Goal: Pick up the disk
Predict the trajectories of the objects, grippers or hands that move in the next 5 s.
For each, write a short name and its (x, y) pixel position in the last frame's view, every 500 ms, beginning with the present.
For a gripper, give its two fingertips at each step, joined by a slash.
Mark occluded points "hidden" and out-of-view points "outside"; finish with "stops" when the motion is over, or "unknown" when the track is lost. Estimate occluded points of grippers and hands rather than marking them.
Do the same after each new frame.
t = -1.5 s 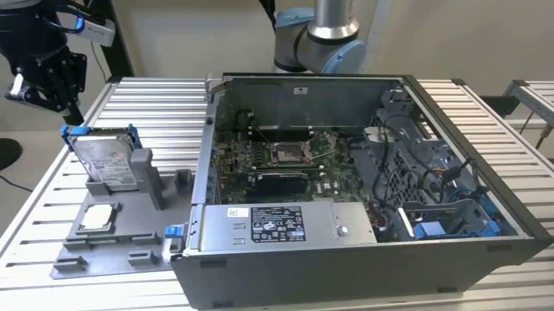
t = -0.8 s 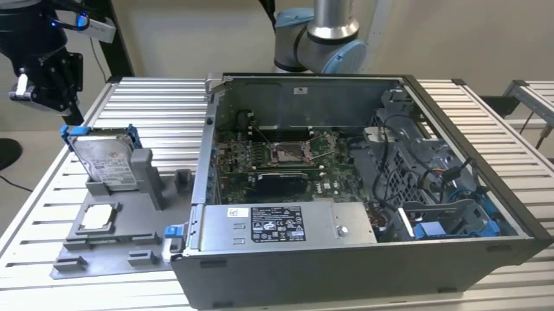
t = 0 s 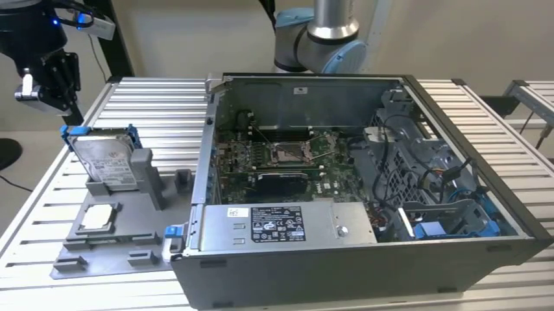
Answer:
gripper: (78, 124)/(78, 124) (78, 124)/(78, 124) (83, 101)/(64, 136) (83, 101)/(64, 136) (83, 101)/(64, 136) (83, 101)/(64, 136) (84, 103)/(65, 138) (85, 107)/(68, 141) (87, 110)/(70, 145) (89, 113)/(72, 147) (90, 115)/(74, 149)

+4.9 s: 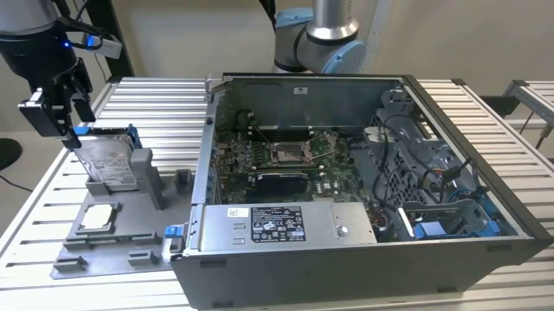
gripper: (90, 114)/(73, 149) (91, 115)/(75, 150) (93, 117)/(77, 152) (94, 119)/(79, 154) (96, 122)/(81, 157) (98, 125)/(84, 160) (99, 127)/(85, 162) (99, 129)/(86, 164) (101, 132)/(87, 167) stops

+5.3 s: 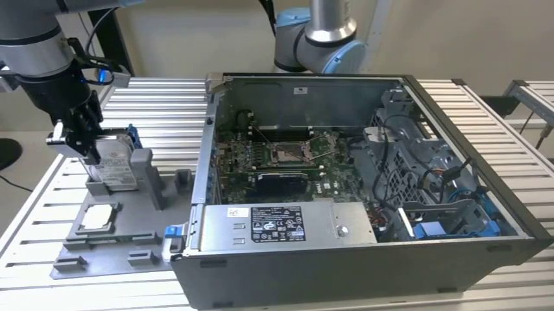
gripper: (102, 135)/(89, 170) (102, 135)/(89, 170) (102, 135)/(89, 170) (99, 157)/(99, 157) (99, 157)/(99, 157) (99, 157)/(99, 157) (99, 156)/(99, 156) (98, 154)/(98, 154) stops

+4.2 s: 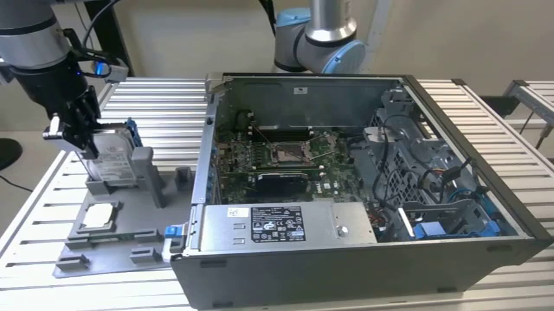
gripper: (96, 152)/(96, 152) (96, 152)/(96, 152) (96, 151)/(96, 151) (97, 151)/(97, 151) (98, 153)/(98, 153) (99, 142)/(93, 160) (101, 131)/(88, 167) (103, 135)/(90, 170) (101, 145)/(95, 163) (100, 156)/(100, 156) (100, 156)/(100, 156)

